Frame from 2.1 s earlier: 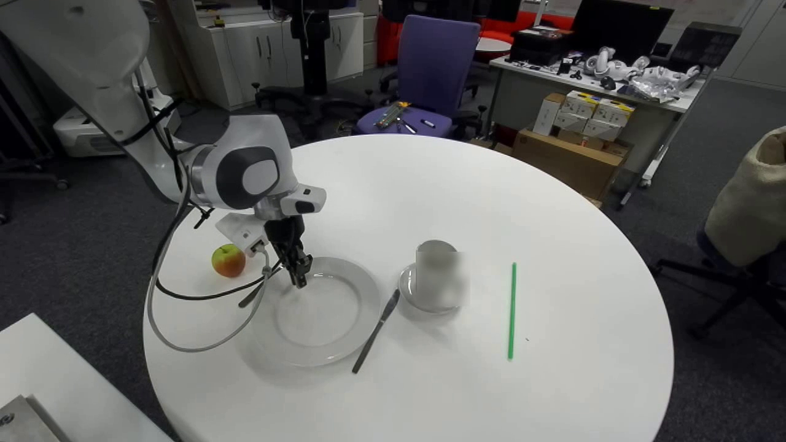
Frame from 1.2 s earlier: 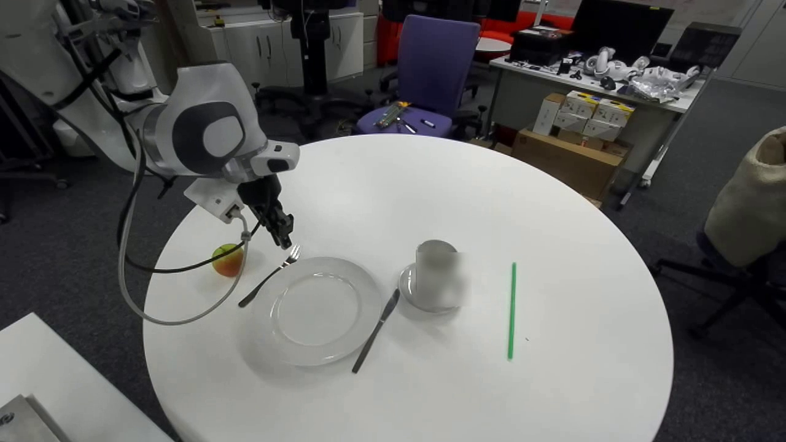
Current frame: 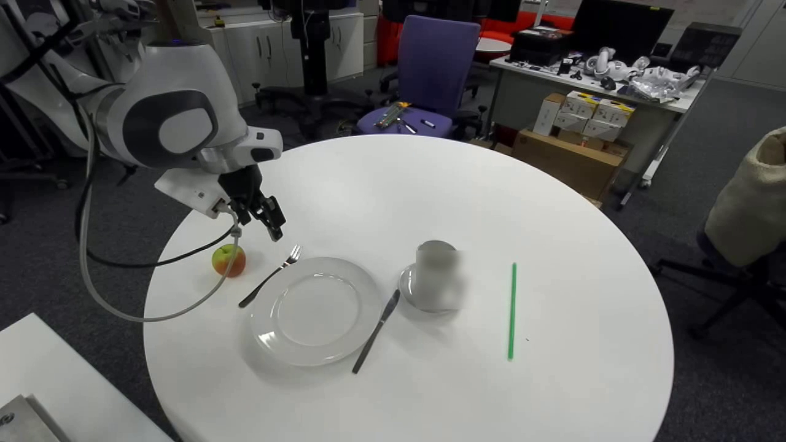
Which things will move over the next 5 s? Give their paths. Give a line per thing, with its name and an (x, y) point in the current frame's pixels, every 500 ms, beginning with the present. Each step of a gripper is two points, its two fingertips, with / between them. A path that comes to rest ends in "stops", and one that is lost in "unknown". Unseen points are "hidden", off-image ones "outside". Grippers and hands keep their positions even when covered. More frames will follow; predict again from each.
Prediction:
red and green apple: (228, 260) (228, 260) (228, 260) (228, 260) (228, 260) (228, 260) (226, 260) (226, 258) (231, 255) (237, 251) (248, 262)
gripper: (279, 237)/(249, 223) (278, 237)/(248, 223) (264, 255)/(234, 242) (251, 252)/(220, 242) (246, 251)/(214, 242) (248, 256)/(217, 247) (244, 259)/(219, 252) (243, 258)/(220, 252) (249, 254)/(226, 248) (255, 249)/(232, 242) (267, 261)/(244, 252)

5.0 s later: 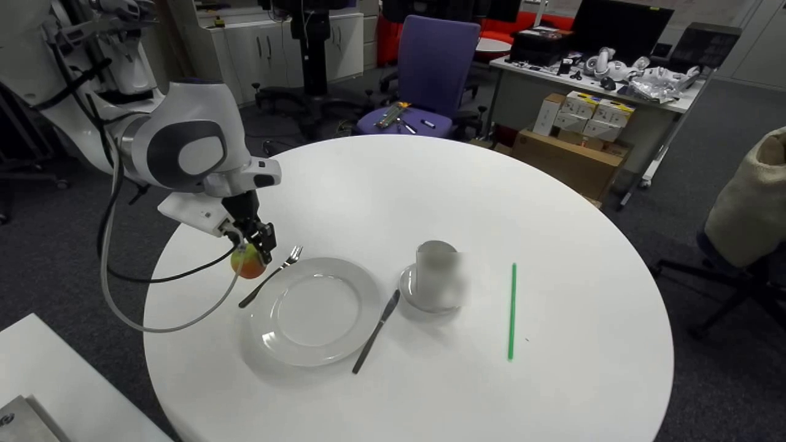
red and green apple: (248, 262) (268, 274) (289, 281) (304, 281) (309, 286) (315, 291) stops
gripper: (267, 261)/(244, 252) (288, 277)/(265, 264) (311, 282)/(288, 268) (324, 286)/(302, 272) (330, 294)/(309, 281) (334, 295)/(312, 282) (337, 296)/(309, 279) (338, 294)/(309, 277) (337, 274)/(307, 259) (323, 253)/(291, 240) (322, 256)/(290, 243)

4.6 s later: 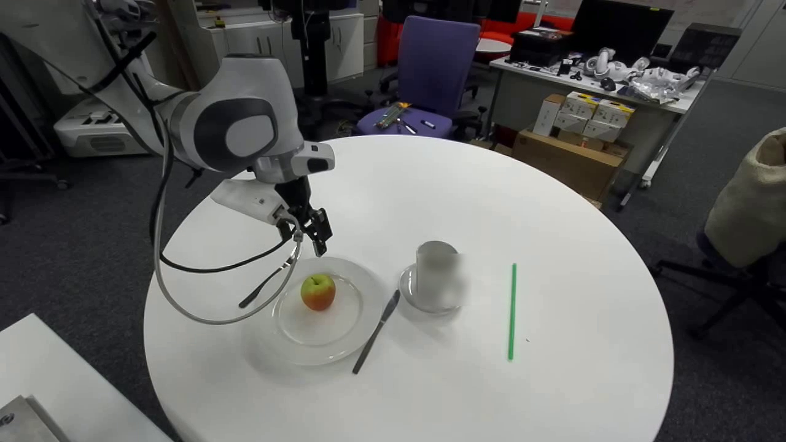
gripper: (322, 253)/(290, 240) (322, 256)/(290, 243) (357, 236)/(326, 221) (431, 223)/(400, 200) (467, 227)/(449, 191) (488, 241)/(466, 205) (497, 267)/(457, 235) (508, 287)/(462, 261) (510, 286)/(463, 260) (535, 276)/(483, 253) (550, 275)/(488, 255)

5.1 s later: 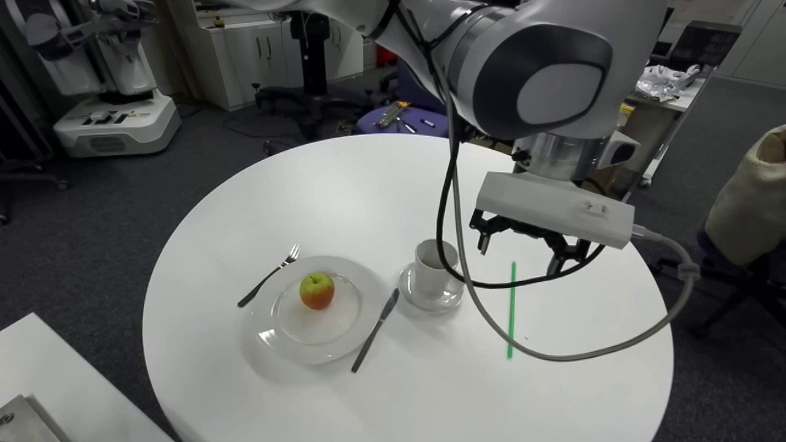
gripper: (549, 276)/(488, 256) (547, 277)/(487, 258) (541, 295)/(488, 273) (566, 316)/(509, 300) (571, 322)/(516, 309) (558, 315)/(507, 304) (542, 321)/(493, 309) (540, 329)/(492, 316) (535, 333)/(488, 319) (526, 343)/(481, 329) (514, 344)/(491, 337)

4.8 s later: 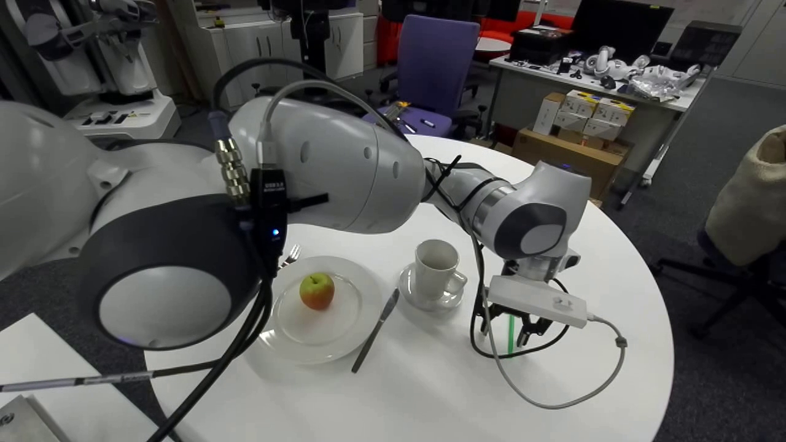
green straw: (512, 311) (521, 302) (531, 294) (538, 286) (528, 289) (515, 297) (494, 300) (474, 293) (455, 287) (434, 276) (408, 259)
gripper: (519, 345)/(485, 335) (507, 342)/(500, 340) (514, 337)/(513, 337) (538, 318)/(537, 318) (524, 322)/(524, 322) (514, 331)/(513, 331) (486, 339)/(485, 338) (467, 324)/(467, 324) (453, 319)/(452, 319) (420, 312)/(420, 312) (384, 307)/(384, 306)

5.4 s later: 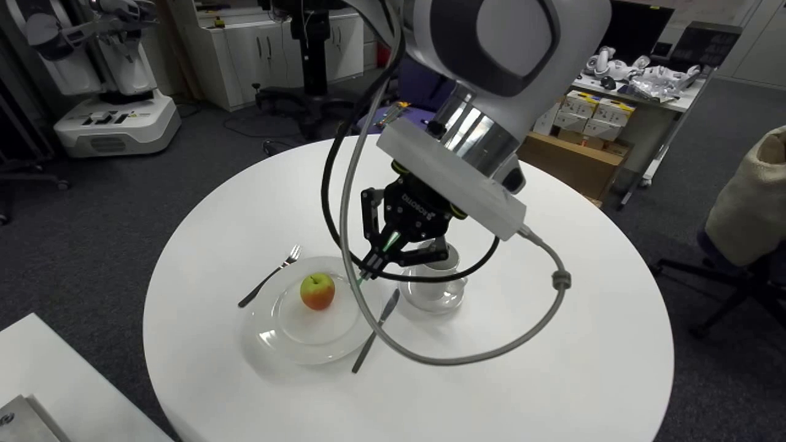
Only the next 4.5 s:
green straw: (388, 244) (395, 228) (401, 218) (406, 215) (412, 216) (420, 225) (426, 234) (421, 233) (413, 231) (416, 244)
gripper: (367, 281)/(367, 281) (365, 241)/(365, 241) (372, 219)/(371, 218) (374, 210)/(374, 210) (381, 207)/(381, 207) (392, 218)/(392, 218) (399, 233)/(399, 232) (392, 234)/(392, 234) (383, 232)/(382, 231) (387, 248)/(386, 248)

